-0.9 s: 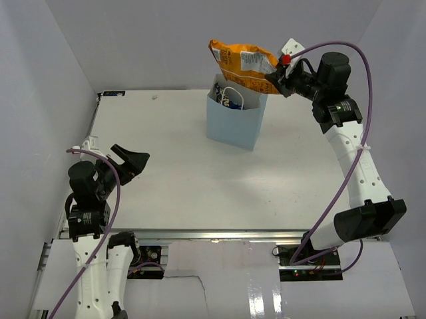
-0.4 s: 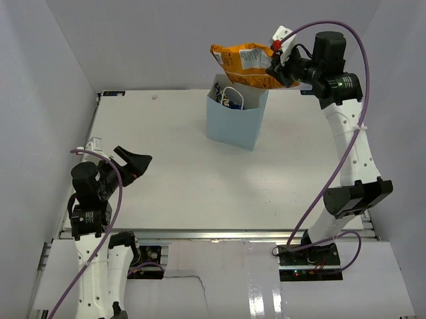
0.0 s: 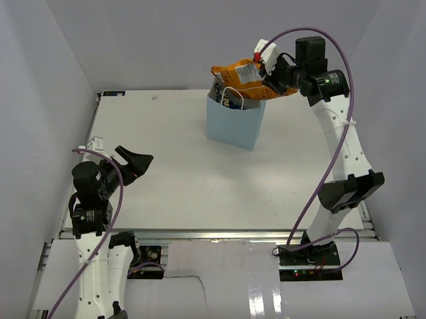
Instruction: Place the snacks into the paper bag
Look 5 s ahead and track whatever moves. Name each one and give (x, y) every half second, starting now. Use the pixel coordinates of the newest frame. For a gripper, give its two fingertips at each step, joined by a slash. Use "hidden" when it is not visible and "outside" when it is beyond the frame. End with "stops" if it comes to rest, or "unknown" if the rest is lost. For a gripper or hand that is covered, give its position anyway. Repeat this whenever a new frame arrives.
orange snack bag: (251, 80) (247, 88) (243, 93) (239, 97) (240, 96) (242, 94) (243, 93) (241, 92) (235, 94) (237, 100) (235, 103)
robot's right gripper: (263, 82)/(264, 80) (259, 85)/(260, 82) (257, 89)/(258, 86) (243, 95)/(243, 93) (235, 109)/(238, 91) (255, 95)/(266, 76) (260, 98)/(268, 85) (255, 87)/(255, 86) (247, 86)/(248, 84) (251, 95)/(252, 93) (240, 107)/(241, 105)

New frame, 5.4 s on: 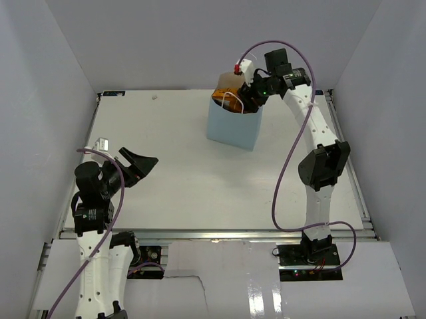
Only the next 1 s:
robot's right gripper: (243, 108)/(250, 96) (270, 83)/(286, 65) (290, 133)/(310, 127)

